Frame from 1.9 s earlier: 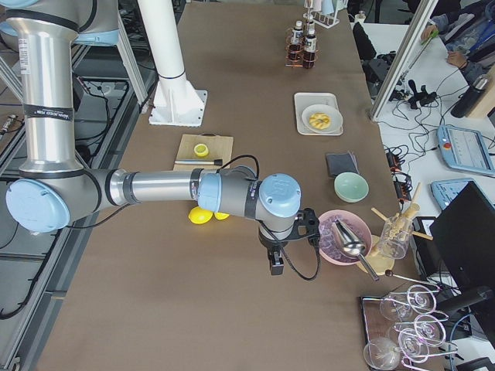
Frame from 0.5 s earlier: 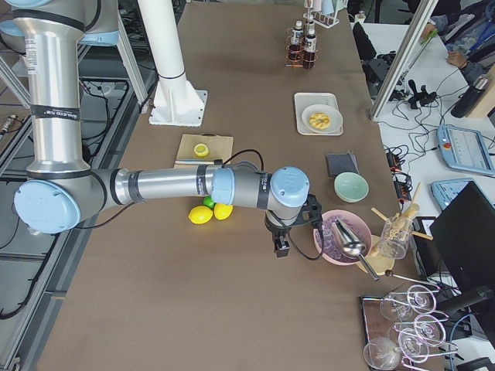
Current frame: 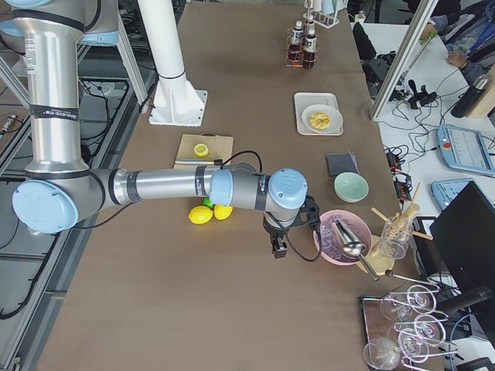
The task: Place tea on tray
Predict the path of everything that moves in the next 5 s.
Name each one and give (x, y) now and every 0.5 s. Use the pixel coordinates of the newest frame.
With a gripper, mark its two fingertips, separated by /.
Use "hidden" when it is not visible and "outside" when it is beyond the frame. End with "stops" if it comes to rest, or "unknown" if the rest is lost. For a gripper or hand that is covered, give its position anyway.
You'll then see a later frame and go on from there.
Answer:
robot's left gripper: outside outside outside outside (282, 1)/(282, 6) (294, 11)/(294, 18) (301, 19)/(301, 27) (301, 23)/(300, 30) (299, 22)/(298, 29) stops

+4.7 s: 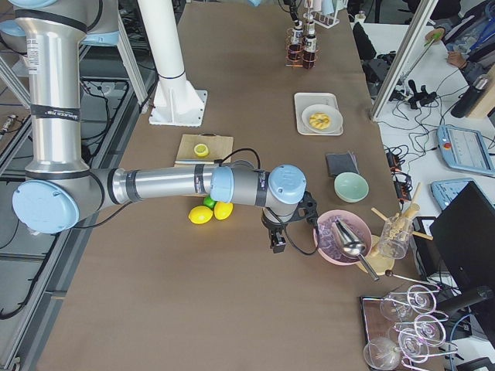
dark tea bottle with white cap: (295, 42) (298, 27) (300, 13) (293, 5) (289, 24) (279, 51) (267, 77) (263, 84) (258, 91) hidden hidden
robot's left gripper: (297, 24)/(297, 27) (299, 18)/(298, 20) outside outside outside (283, 30)/(283, 33) (267, 64)/(266, 67) (261, 73)/(260, 77) (259, 75)/(258, 79) (259, 69)/(258, 78) (271, 47)/(270, 55)
robot's right gripper: (266, 219)/(273, 246) (266, 220)/(273, 246) (266, 219)/(273, 246) (267, 216)/(273, 243) (267, 216)/(274, 243) (268, 214)/(276, 241) (271, 207)/(277, 234) (271, 206)/(279, 231) (272, 205)/(279, 231) (278, 194)/(285, 219) (283, 136)/(286, 158)

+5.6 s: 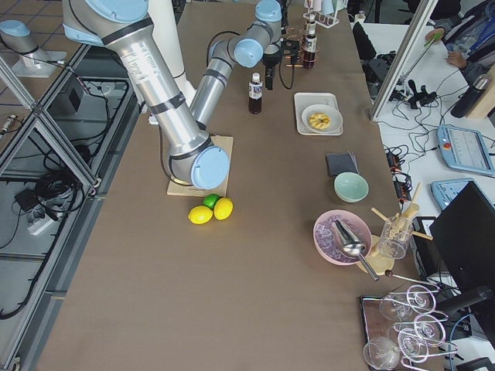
dark tea bottle with white cap: (255, 94) (255, 94) (255, 94) (255, 94) (256, 93) (258, 92) (268, 89) (289, 86) (311, 83) (313, 84) (315, 85)
robot's left gripper: (286, 27)/(283, 35) (289, 27)/(286, 34) (289, 26)/(286, 34) (289, 26)/(285, 34) (289, 26)/(285, 34) (289, 26)/(285, 34) (288, 21)/(285, 28) (286, 10)/(283, 17) outside/(277, 6) outside/(276, 3) outside/(274, 3)
robot's right gripper: (272, 71)/(270, 89) (261, 66)/(258, 78) (254, 72)/(252, 83) (254, 73)/(252, 83) (256, 74)/(254, 82) (257, 76)/(256, 80) (265, 70)/(264, 75) (289, 60)/(289, 64) (312, 64)/(311, 68) (319, 68)/(319, 72) (319, 68)/(318, 72)

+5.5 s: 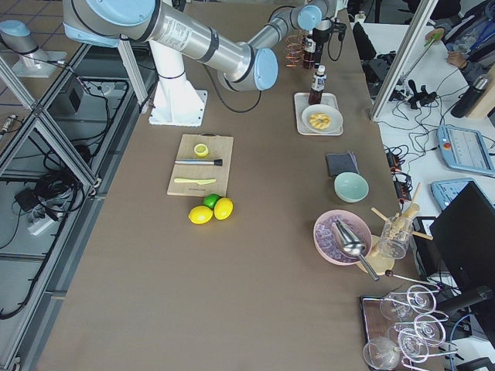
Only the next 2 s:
robot's left gripper: outside/(273, 1) outside outside outside outside
robot's right gripper: (317, 58)/(316, 69) (313, 63)/(313, 76) (299, 119)/(304, 136) (286, 197)/(296, 220) (269, 243)/(278, 271)

